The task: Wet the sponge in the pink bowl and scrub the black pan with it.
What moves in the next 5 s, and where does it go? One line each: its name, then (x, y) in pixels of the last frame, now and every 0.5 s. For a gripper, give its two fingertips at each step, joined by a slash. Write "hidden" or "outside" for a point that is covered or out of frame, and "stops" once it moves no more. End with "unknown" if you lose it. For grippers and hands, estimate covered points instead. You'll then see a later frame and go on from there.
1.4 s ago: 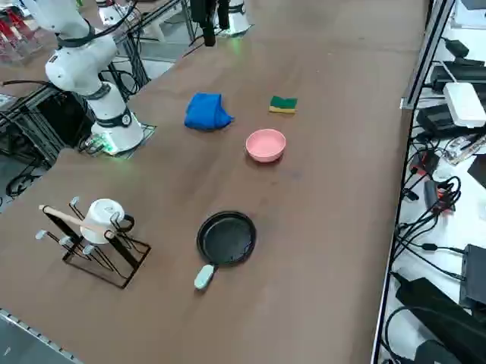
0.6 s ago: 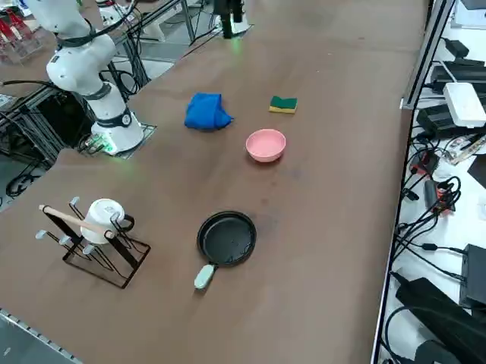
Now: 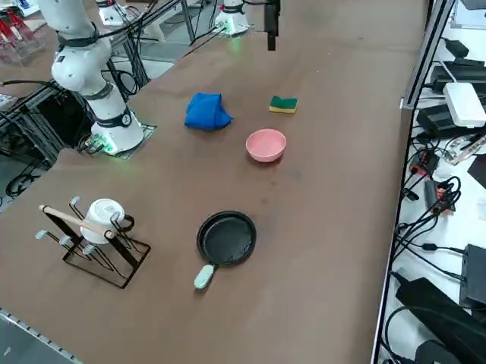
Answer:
gripper: (271, 50)/(275, 36) (287, 66)/(290, 54) (284, 84)/(289, 72) (280, 100)/(285, 89) (279, 106)/(284, 95) (279, 110)/(284, 99) stops

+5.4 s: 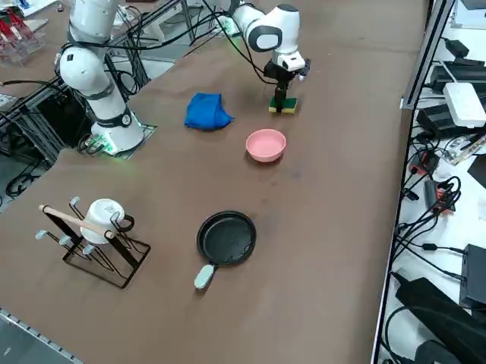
green and yellow sponge: (283, 105) (283, 105) (283, 103) (284, 101) (278, 107) (270, 116) (261, 124) (254, 141) (257, 143) (260, 144) (262, 145)
gripper: (279, 112)/(284, 101) (278, 113)/(283, 103) (280, 112)/(282, 105) (281, 109)/(283, 103) (278, 101)/(281, 96) (267, 113)/(270, 108) (256, 130)/(259, 124) (250, 147)/(251, 140) (250, 152)/(251, 144) (257, 152)/(258, 145) (257, 153)/(258, 146)

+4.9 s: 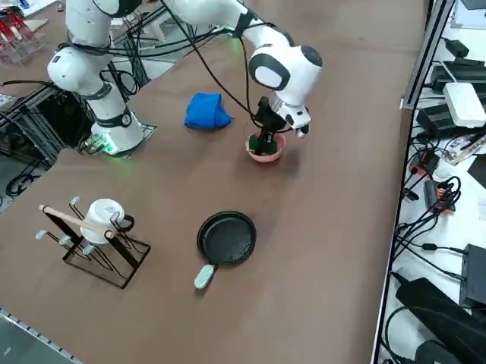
gripper: (257, 154)/(258, 146) (259, 151)/(259, 144) (259, 149)/(260, 142) (258, 152)/(258, 145) (255, 156)/(256, 150) (260, 155)/(260, 148) (262, 154)/(262, 147) (260, 154)/(260, 148) (257, 156)/(257, 149) (260, 155)/(260, 148) (260, 143)/(260, 136)

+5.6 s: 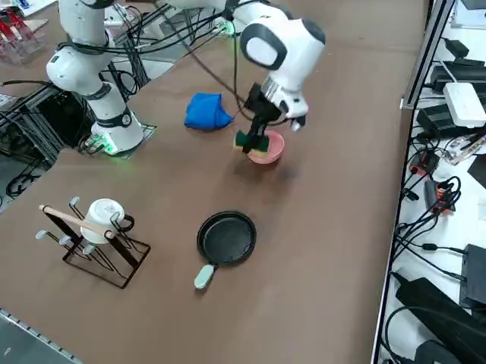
green and yellow sponge: (251, 143) (239, 175) (230, 203) (222, 230) (222, 236) (222, 243) (221, 247) (218, 242) (216, 238) (214, 241) (214, 244)
gripper: (245, 151)/(247, 144) (231, 184)/(234, 175) (227, 218)/(230, 208) (216, 235)/(219, 225) (211, 249)/(213, 237) (212, 257)/(214, 245) (220, 256)/(222, 244) (221, 246)/(222, 235) (212, 243)/(214, 231) (206, 249)/(207, 238) (210, 253)/(211, 241)

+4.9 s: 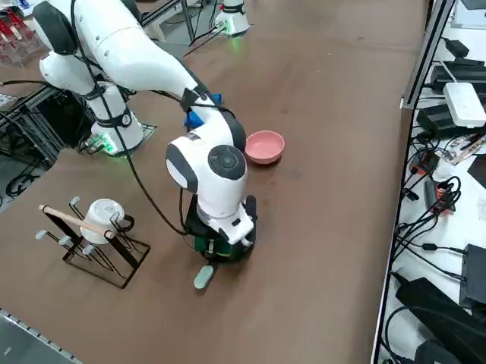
green and yellow sponge: (213, 246) (216, 239) (220, 233) (223, 227) (219, 236) (215, 245) (222, 239) (229, 234) (230, 229) (223, 224) (230, 199)
gripper: (208, 253)/(209, 241) (217, 251)/(217, 239) (224, 240)/(224, 229) (217, 234)/(217, 223) (205, 245)/(206, 234) (210, 254)/(210, 242) (218, 257)/(217, 245) (232, 245)/(230, 234) (222, 237)/(221, 226) (218, 232)/(217, 221) (225, 212)/(223, 201)

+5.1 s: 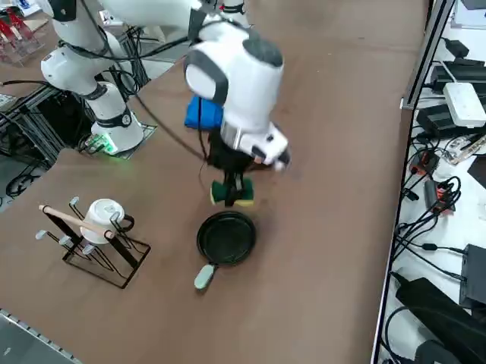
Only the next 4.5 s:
green and yellow sponge: (232, 193) (248, 160) (265, 126) (282, 93) (283, 99) (285, 105) stops
gripper: (228, 203)/(227, 192) (254, 159)/(251, 149) (273, 123)/(271, 115) (278, 101)/(278, 95) (286, 102)/(287, 96) (281, 112)/(283, 107) stops

